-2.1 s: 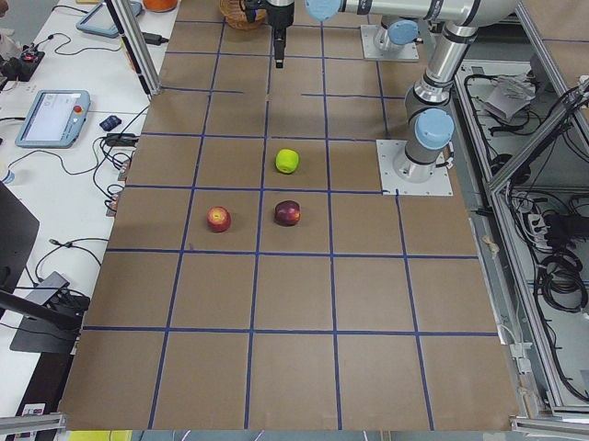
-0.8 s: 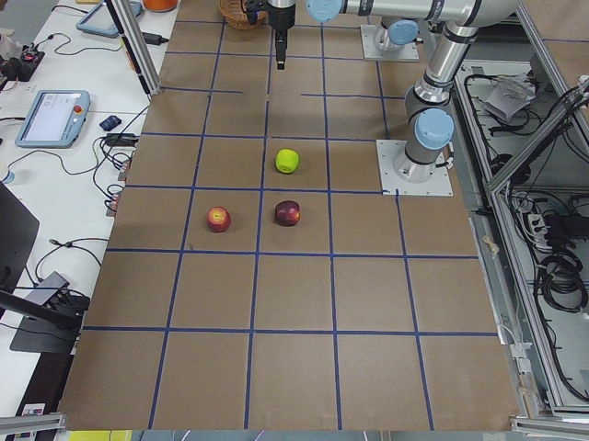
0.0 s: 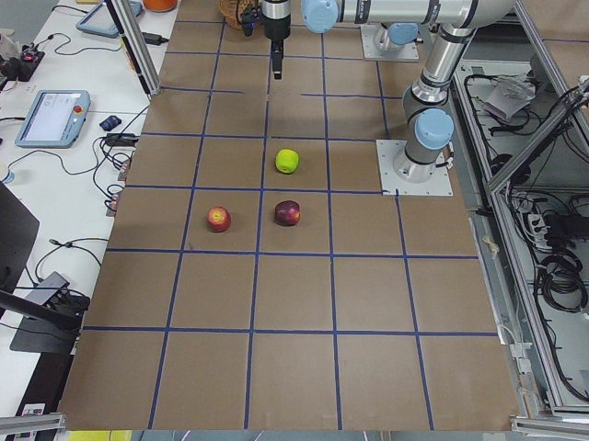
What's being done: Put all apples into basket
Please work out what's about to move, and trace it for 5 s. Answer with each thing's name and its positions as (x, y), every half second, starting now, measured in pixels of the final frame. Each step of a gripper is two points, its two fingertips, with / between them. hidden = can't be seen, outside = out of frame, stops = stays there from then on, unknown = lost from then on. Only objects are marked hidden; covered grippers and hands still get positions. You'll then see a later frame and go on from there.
green apple: (287, 161) (287, 161) (287, 161) (287, 161) (286, 158) (278, 129) (270, 100) (266, 82) (270, 85) hidden hidden
robot's left gripper: (278, 79)/(279, 61) (275, 120)/(276, 100) (278, 159)/(283, 139) (285, 170)/(291, 151) (286, 172)/(291, 154) (275, 152)/(277, 138) (265, 109)/(263, 96) (272, 89)/(271, 76) (270, 88)/(268, 72) (258, 92)/(256, 73) (256, 138)/(261, 118)
robot's right gripper: outside outside outside outside outside outside outside outside outside (282, 8)/outside (274, 41)/(278, 30)

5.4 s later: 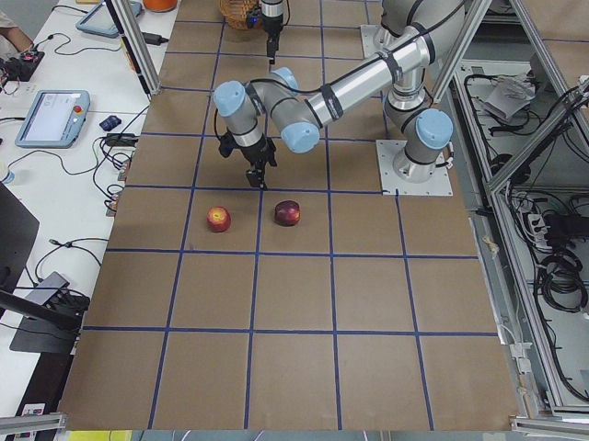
green apple: hidden hidden (269, 77) (261, 51) (253, 25) hidden hidden hidden hidden hidden hidden
dark red apple: (287, 213) (287, 213) (284, 201) (273, 166) (263, 130) (257, 91) (257, 82) (259, 85) (261, 88) stops
robot's left gripper: (266, 191)/(275, 169) (284, 219)/(291, 198) (289, 224)/(296, 202) (277, 205)/(284, 187) (267, 144)/(268, 126) (259, 96)/(258, 81) (264, 93)/(265, 79) (265, 93)/(266, 77) (247, 87)/(247, 68) (226, 131)/(228, 111) (220, 177)/(226, 155)
robot's right gripper: (272, 66)/(276, 54) (272, 88)/(274, 75) (272, 94)/(274, 81) (269, 87)/(271, 76) (252, 38)/(256, 29) outside outside outside outside outside (259, 17)/(258, 6)

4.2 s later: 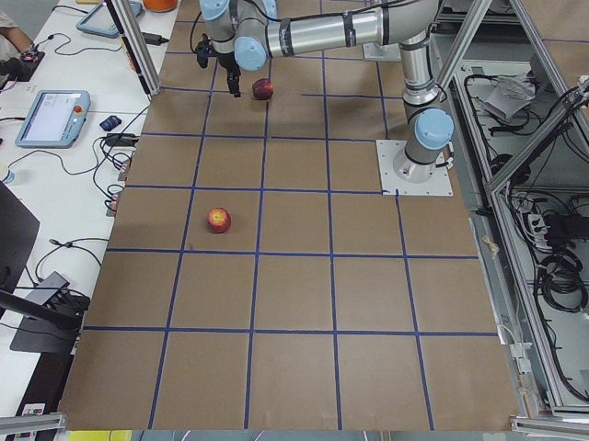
dark red apple: (262, 89) (262, 89) (262, 89) (262, 89) (262, 89) (262, 89) (259, 77) (251, 41) (244, 2) stops
red-yellow apple: (219, 220) (219, 220) (219, 220) (219, 220) (219, 221) (218, 222) (220, 213) (225, 181) (235, 136) (251, 116) (266, 97)
robot's left gripper: (239, 96)/(239, 76) (223, 148)/(226, 128) (219, 187)/(225, 165) (219, 204)/(226, 182) (210, 223)/(219, 202) (212, 235)/(221, 212) (213, 231)/(221, 212) (222, 192)/(227, 174) (231, 135)/(233, 120) (250, 97)/(249, 84) (267, 99)/(266, 88)
robot's right gripper: outside outside (261, 32)/(260, 21) (264, 72)/(264, 61) (265, 87)/(264, 75) (264, 96)/(263, 85) (263, 94)/(262, 84) (248, 47)/(250, 37) (242, 2)/outside stops

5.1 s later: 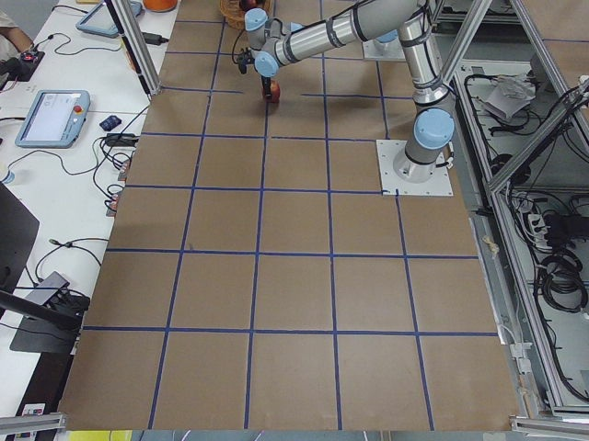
red-yellow apple: (271, 91) (270, 90) (270, 90) (270, 90) (270, 90) (270, 90) hidden hidden hidden hidden (237, 7)
robot's left gripper: (269, 99)/(268, 87) (269, 92)/(266, 76) (261, 88)/(257, 71) (277, 75)/(277, 56) (284, 74)/(286, 56) (281, 76)/(283, 59) stops
robot's right gripper: (244, 4)/outside outside (243, 10)/outside (252, 49)/(259, 36) (264, 84)/(271, 70) (267, 96)/(274, 81) (268, 97)/(274, 85) (256, 77)/(264, 66) (243, 31)/(251, 22) (244, 7)/outside (245, 3)/outside

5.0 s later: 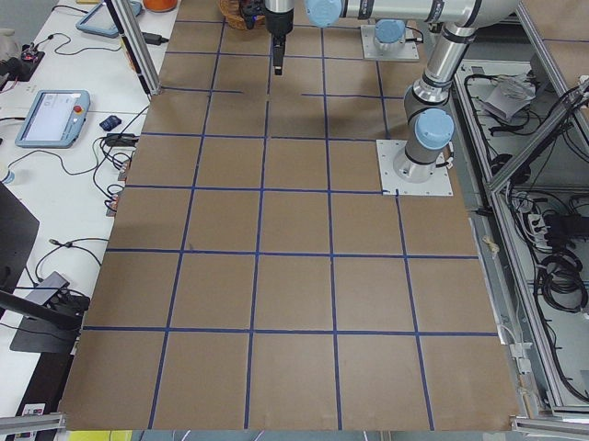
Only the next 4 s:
robot's right gripper: (245, 3)/outside (246, 9)/outside (249, 3)/outside outside outside outside outside outside outside

